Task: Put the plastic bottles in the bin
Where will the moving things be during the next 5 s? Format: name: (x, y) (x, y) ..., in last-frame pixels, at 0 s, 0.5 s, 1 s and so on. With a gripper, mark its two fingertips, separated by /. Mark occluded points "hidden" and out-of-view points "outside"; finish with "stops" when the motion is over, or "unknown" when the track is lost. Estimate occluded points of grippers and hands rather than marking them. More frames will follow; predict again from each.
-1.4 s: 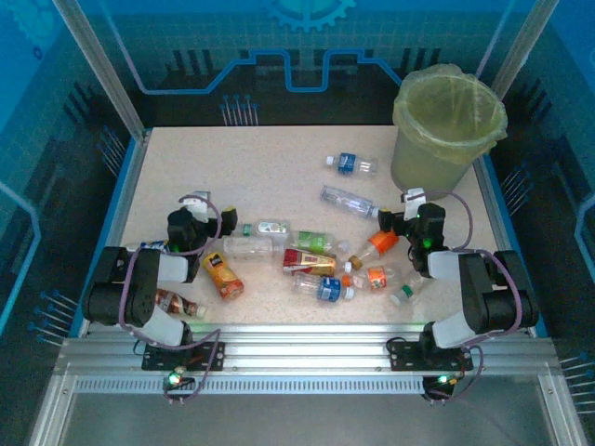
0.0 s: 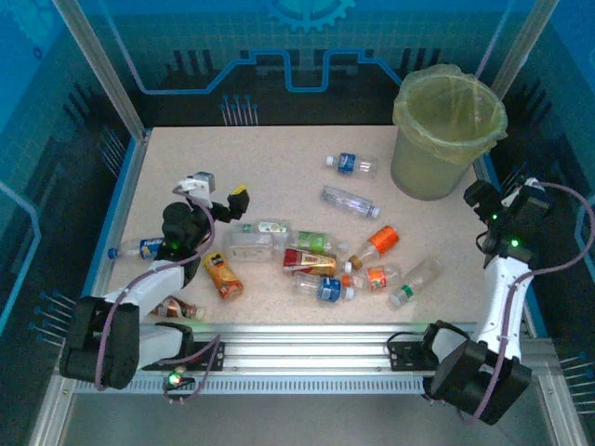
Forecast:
bin with yellow liner: (445, 130) (445, 130) (445, 130) (445, 130) (445, 130) (443, 134) (436, 140) (419, 147) (408, 151) (399, 153) (399, 153)
blue-label water bottle: (352, 164) (352, 164) (352, 164) (352, 164) (352, 164) (352, 164) (351, 164) (346, 162) (340, 163) (333, 164) (337, 158)
clear unlabelled bottle: (350, 202) (350, 202) (350, 202) (350, 202) (350, 202) (350, 202) (349, 202) (349, 202) (343, 205) (336, 208) (341, 206)
robot's left gripper: (213, 179)/(243, 186) (220, 176)/(249, 183) (222, 178)/(250, 185) (224, 179)/(252, 186) (225, 180)/(253, 187) (228, 181)/(254, 186) (233, 173)/(258, 177) (233, 173)/(258, 177) (231, 170)/(256, 175) stops
robot's right gripper: (477, 187)/(498, 208) (437, 163)/(468, 174) (395, 119)/(429, 112) (395, 119)/(424, 109) (400, 130)/(418, 124) (402, 130)/(405, 129) (394, 136)/(397, 135) (375, 146)/(377, 145) (358, 150)/(361, 149) (356, 154)/(366, 149) (345, 159)/(376, 140)

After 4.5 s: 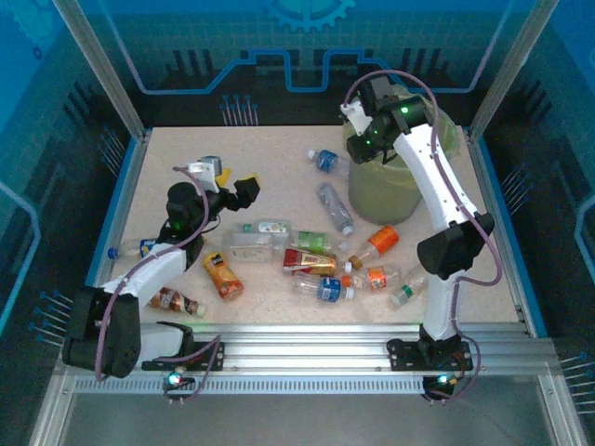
clear bottle with green band: (416, 282) (416, 282) (416, 282) (416, 282) (416, 282) (416, 282) (416, 282) (422, 276) (432, 259) (451, 190) (436, 112)
blue-label water bottle: (333, 164) (337, 158) (340, 153) stops
robot's left gripper: (230, 171)/(256, 176) (226, 171)/(253, 175) (217, 173)/(246, 177) (213, 170)/(242, 171) (209, 172)/(237, 169) (217, 174)/(243, 169) (218, 173)/(244, 168) (217, 172)/(244, 169) (216, 170)/(244, 168) (218, 173)/(246, 171) (227, 170)/(252, 168)
robot's right gripper: (356, 155)/(366, 149) (345, 159)/(376, 140) (377, 177)/(418, 167) (417, 242)/(457, 254) (414, 275)/(446, 297) (409, 262)/(435, 287) (412, 264)/(431, 284) (413, 269)/(427, 283) (432, 247)/(446, 259) (449, 169)/(469, 179) (427, 88)/(450, 92)

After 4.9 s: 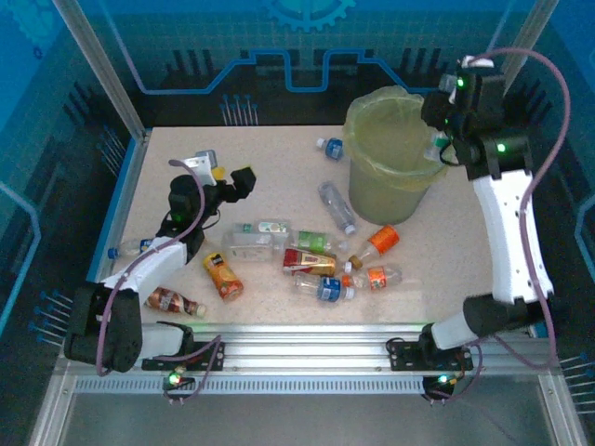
clear bottle with green band: (446, 118) (405, 103) (389, 106) hidden hidden hidden hidden hidden hidden hidden hidden
robot's left gripper: (224, 169)/(250, 167) (231, 172)/(255, 170) (232, 172)/(256, 170) (230, 174)/(254, 173) (229, 175)/(253, 175) (228, 177)/(252, 176) (227, 176)/(252, 176) (225, 182)/(250, 179) (201, 213)/(226, 196) (173, 276)/(190, 245) (156, 299)/(171, 265)
robot's right gripper: (435, 100)/(458, 105) (384, 86)/(406, 84) (379, 93)/(399, 90) (381, 116)/(400, 113) (387, 136)/(405, 135) (385, 147)/(405, 146) (381, 144)/(414, 143) (381, 125)/(419, 125) (378, 143)/(419, 142) (368, 173)/(406, 169) (368, 173)/(406, 169)

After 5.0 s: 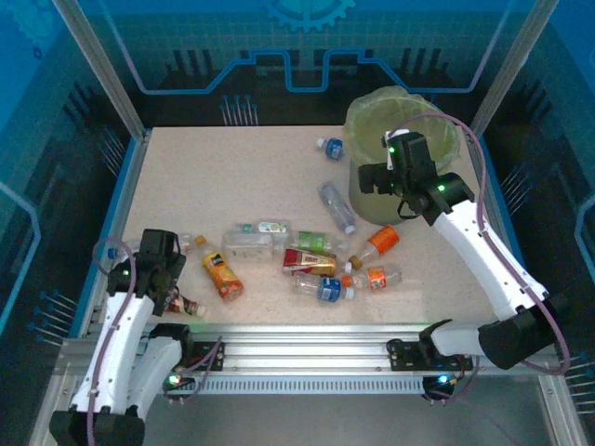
brown coffee bottle: (176, 302) (179, 297) (183, 292) (181, 283) (172, 269) (173, 239) (225, 157) (319, 85) (361, 89) (385, 108) (388, 125)
robot's left gripper: (156, 300)/(171, 265) (164, 306)/(174, 271) (170, 301)/(177, 269) (174, 296)/(177, 277) (160, 277)/(164, 258) (152, 250)/(157, 231) (220, 145)/(232, 132) (327, 65)/(340, 61) (369, 75)/(381, 79) (387, 100)/(398, 106) (387, 115)/(403, 125)
robot's right gripper: (368, 173)/(406, 169) (370, 170)/(408, 167) (370, 169)/(407, 166) (372, 169)/(410, 167) (372, 169)/(410, 167) (361, 147)/(399, 143) (370, 145)/(409, 141) (390, 192)/(429, 195) (406, 219)/(443, 231) (401, 241)/(434, 257) (386, 264)/(415, 283)

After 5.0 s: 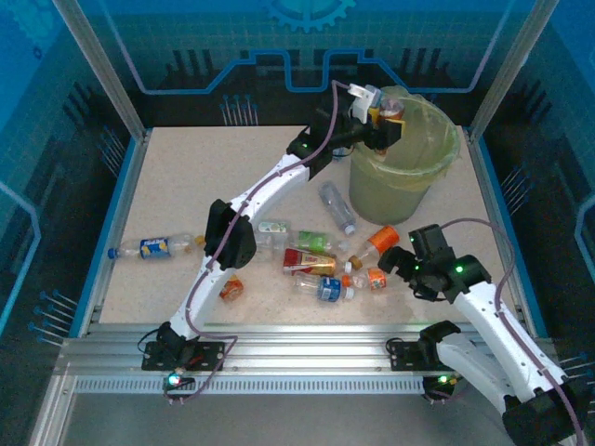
clear bottle with orange cap: (373, 278) (373, 278) (373, 278) (373, 276) (375, 278) (381, 284) (391, 272) (395, 225) (391, 151) (387, 127) (382, 135)
robot's left gripper: (387, 115)/(403, 125) (384, 114)/(406, 127) (365, 103)/(391, 114) (322, 123)/(352, 133) (305, 132)/(335, 138) (303, 131)/(333, 136) (293, 137)/(322, 139) (283, 148)/(311, 146) (278, 160)/(305, 157) (268, 161)/(293, 155) (266, 162)/(289, 155)
robot's right gripper: (386, 264)/(416, 283) (378, 268)/(404, 290) (374, 269)/(398, 292) (370, 269)/(394, 292) (373, 267)/(396, 287) (382, 270)/(401, 286) (395, 259)/(409, 269) (394, 203)/(413, 208) (384, 115)/(406, 114) (387, 93)/(407, 92) (379, 115)/(397, 112)

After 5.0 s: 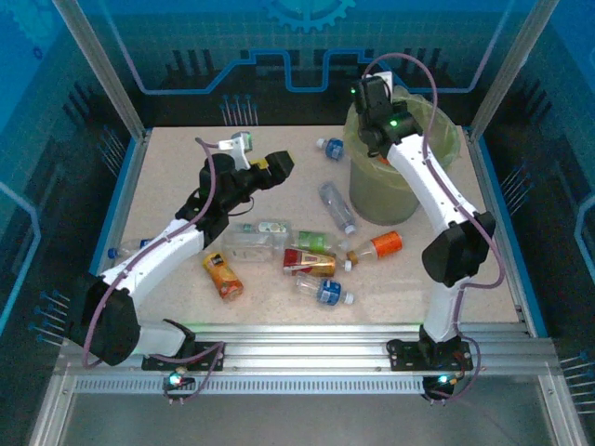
blue-label water bottle: (324, 290) (324, 290) (324, 290) (324, 290) (324, 290) hidden hidden (321, 294) (320, 300) (322, 298) (333, 277)
robot's left gripper: (266, 161)/(290, 154) (263, 164)/(286, 157) (259, 163)/(282, 156) (252, 164)/(275, 156) (237, 172)/(261, 162) (226, 182)/(252, 172) (222, 184)/(249, 174) stops
robot's right gripper: (380, 113)/(398, 111) (379, 130)/(400, 128) (379, 136)/(412, 135) (368, 124)/(408, 121) (333, 226)/(365, 202) (320, 302)/(340, 272) (313, 307)/(330, 278) (312, 310)/(328, 282) (308, 313)/(320, 289) (310, 304)/(318, 287) (312, 276)/(323, 259)

